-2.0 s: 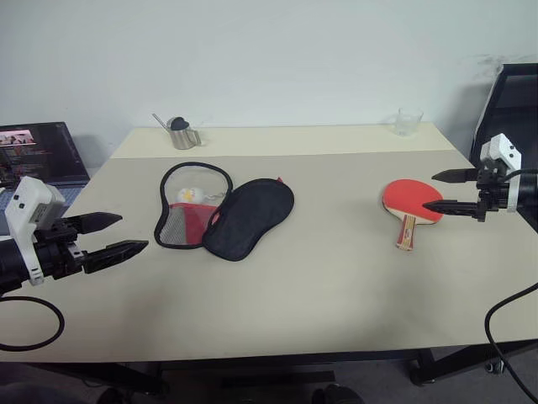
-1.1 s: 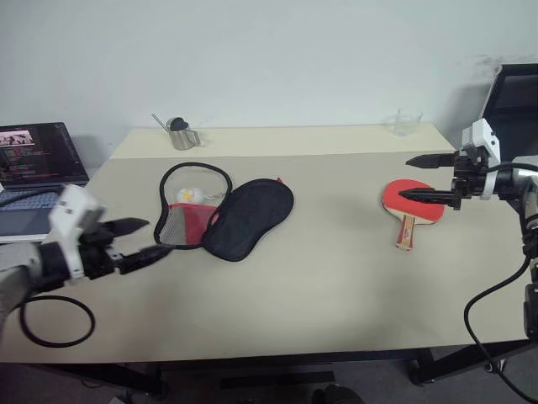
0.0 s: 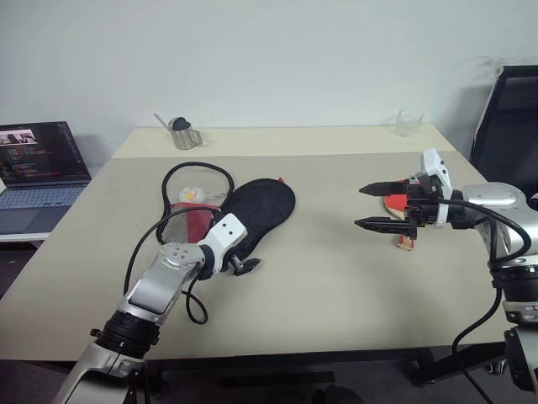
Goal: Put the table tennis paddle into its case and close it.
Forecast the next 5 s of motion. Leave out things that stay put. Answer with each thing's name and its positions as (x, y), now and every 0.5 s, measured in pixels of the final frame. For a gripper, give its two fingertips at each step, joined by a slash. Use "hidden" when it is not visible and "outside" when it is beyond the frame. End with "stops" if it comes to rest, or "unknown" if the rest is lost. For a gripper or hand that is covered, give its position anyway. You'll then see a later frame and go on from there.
red and black paddle case: (223, 212) (225, 212) (227, 213) (247, 209) (270, 205) (281, 203) (285, 201) (289, 199) (286, 199) (283, 199) (288, 199)
white plush zipper charm: (191, 196) (193, 196) (194, 197) (211, 195) (231, 192) (241, 190) (246, 189) (250, 188) (247, 189) (243, 189) (249, 188)
left gripper: (235, 237)/(261, 260) (243, 242)/(260, 256) (250, 247)/(256, 251) (278, 238)/(283, 243) (309, 229)/(314, 233) (323, 223)/(329, 226) (330, 219)/(336, 224) (337, 216)/(343, 221) (325, 207)/(350, 222) (263, 212)/(281, 222) (223, 214)/(240, 220)
right gripper: (359, 190)/(354, 222) (359, 190)/(353, 221) (359, 190)/(353, 221) (354, 192)/(349, 223) (349, 195)/(344, 227) (348, 193)/(343, 226) (346, 192)/(340, 224) (344, 190)/(337, 222) (351, 174)/(337, 203) (344, 172)/(325, 194) (332, 186)/(313, 208)

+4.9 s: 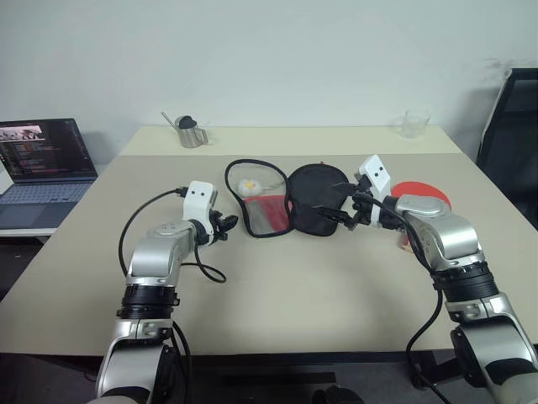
red and black paddle case: (288, 199) (288, 199) (288, 199) (288, 199) (288, 199) (292, 194) (286, 192) (273, 195) (267, 199) stops
left gripper: (221, 213)/(239, 219) (229, 217)/(245, 222) (237, 221)/(251, 226) (260, 224)/(270, 228) (268, 230)/(273, 234) (272, 229)/(275, 232) (261, 226)/(265, 229) (239, 224)/(246, 228) (217, 218)/(233, 223) (202, 212)/(221, 223) (270, 219)/(286, 240)
right gripper: (331, 186)/(312, 208) (337, 185)/(317, 206) (343, 183)/(323, 205) (344, 184)/(323, 205) (344, 185)/(324, 205) (345, 185)/(324, 205) (344, 185)/(324, 205) (352, 183)/(331, 203) (371, 178)/(347, 193) (396, 189)/(369, 197) (417, 208)/(388, 211)

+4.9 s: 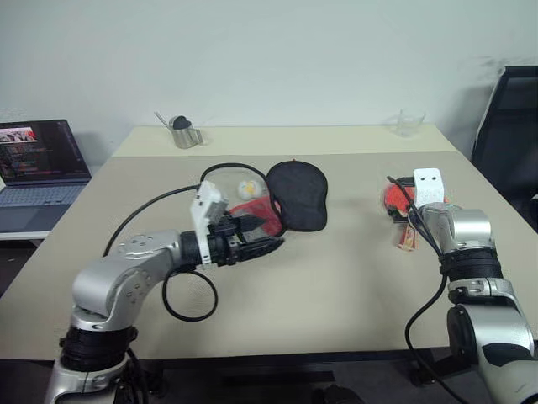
red table tennis paddle: (414, 208) (410, 208) (404, 206) (372, 194) (324, 174) (295, 180) (282, 183) (284, 184) (285, 187) stops
left gripper: (269, 220)/(285, 240) (275, 217)/(292, 238) (277, 215)/(293, 236) (271, 211)/(288, 232) (263, 207)/(281, 227) (252, 211)/(271, 232) (241, 215)/(261, 236) (237, 219)/(259, 238) stops
right gripper: (418, 206)/(388, 210) (413, 217)/(389, 219) (408, 221)/(392, 222) (381, 211)/(369, 212) (340, 195)/(329, 197) (309, 201)/(298, 203) (298, 205)/(286, 208) stops

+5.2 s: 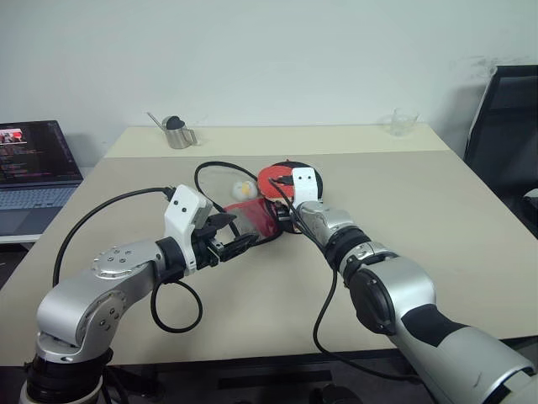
red table tennis paddle: (286, 191) (286, 191) (286, 191) (286, 191) (286, 191) (285, 189) (284, 180) (288, 185) (289, 188) stops
right gripper: (298, 207)/(286, 210) (298, 208)/(287, 210) (298, 207)/(286, 210) (298, 208)/(286, 210) (299, 210)/(288, 213) (300, 208)/(288, 211) (300, 200)/(288, 203) (302, 205)/(290, 208) (304, 208)/(291, 211) (306, 211)/(293, 214) (336, 198)/(313, 202)

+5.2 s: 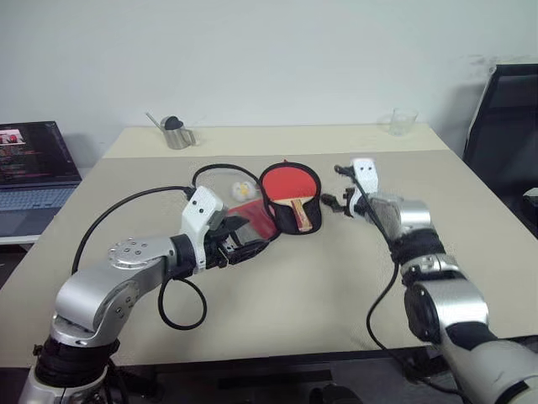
red and black paddle case: (261, 202) (262, 202) (276, 196) (291, 191) (293, 196) (296, 195) (296, 195) (292, 195) (290, 196) (289, 197) (295, 216)
red table tennis paddle: (291, 191) (292, 191) (296, 190) (294, 190) (292, 191) (295, 190) (295, 190) (291, 191) (289, 192) (288, 193) (294, 211)
left gripper: (250, 221)/(270, 242) (227, 221)/(249, 233) (241, 205)/(262, 212) (301, 179)/(324, 190) (324, 188)/(348, 206) (261, 222)/(278, 245) (244, 234)/(260, 259) (242, 232)/(259, 256) (243, 230)/(260, 255) (244, 230)/(260, 254) (248, 229)/(263, 254)
right gripper: (348, 193)/(321, 198) (338, 189)/(312, 196) (345, 181)/(319, 188) (361, 175)/(336, 181) (357, 180)/(340, 185) (317, 201)/(318, 206) (312, 208)/(317, 216) (301, 208)/(306, 219) (297, 209)/(301, 218) (295, 211)/(299, 217) (305, 234)/(307, 239)

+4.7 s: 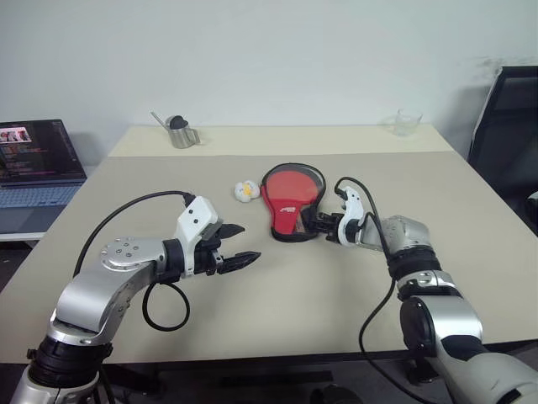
red and black paddle case: (293, 200) (296, 226) (299, 252) (301, 274) (300, 279) (299, 282) stops
red table tennis paddle: (293, 196) (295, 221) (297, 247) (299, 268) (298, 274) stops
white plush zipper charm: (246, 191) (249, 199) (252, 206) (254, 213) (254, 215) stops
left gripper: (245, 228)/(261, 253) (250, 230)/(264, 255) (254, 232)/(266, 257) (257, 234)/(268, 259) (257, 233)/(268, 259) (257, 232)/(268, 257) (258, 229)/(269, 255) (252, 230)/(264, 255) (244, 221)/(261, 239) (237, 207)/(257, 217) (250, 216)/(269, 227)
right gripper: (301, 215)/(303, 221) (308, 246)/(310, 252) (314, 278)/(316, 284) (319, 305)/(321, 311) (319, 311)/(321, 317) (319, 306)/(319, 315) (358, 269)/(350, 282) (330, 214)/(318, 227) (303, 220)/(291, 233) (287, 237)/(274, 251) (287, 238)/(274, 252)

